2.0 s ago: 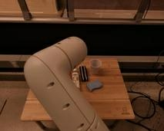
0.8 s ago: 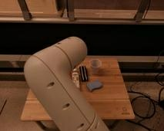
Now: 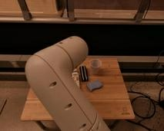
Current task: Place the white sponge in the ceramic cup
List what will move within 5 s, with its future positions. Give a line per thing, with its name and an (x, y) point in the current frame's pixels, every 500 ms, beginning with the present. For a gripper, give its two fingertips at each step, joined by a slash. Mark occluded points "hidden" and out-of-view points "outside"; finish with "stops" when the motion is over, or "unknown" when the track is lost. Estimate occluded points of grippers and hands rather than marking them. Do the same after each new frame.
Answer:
robot's right gripper: (52, 84)/(56, 69) (42, 79)/(44, 64) (50, 80)/(53, 64) (64, 85)/(70, 69) (73, 87)/(79, 71) (73, 88)/(80, 72) (81, 92)/(91, 79) (89, 95)/(98, 81) (91, 93)/(96, 77) (96, 93)/(98, 78) (99, 96)/(96, 81)

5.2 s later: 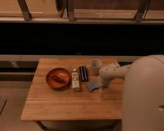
robot's right gripper: (99, 97)/(96, 82) (96, 89)/(92, 74) (94, 90)/(89, 77) (95, 91)/(91, 78) (94, 92)/(92, 85) (95, 86)/(94, 85) (93, 86)/(93, 85) (90, 79)/(89, 78) (89, 68)/(89, 67) (90, 66)/(90, 65) (98, 64)/(98, 64)

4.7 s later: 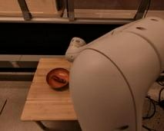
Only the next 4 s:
robot's right gripper: (90, 67)/(90, 66) (103, 61)/(103, 60) (102, 55)/(102, 54) (102, 56)/(102, 56) (100, 59)/(100, 58) (100, 58)/(100, 57) (100, 59)/(99, 57) (102, 62)/(98, 55) (103, 65)/(97, 52)

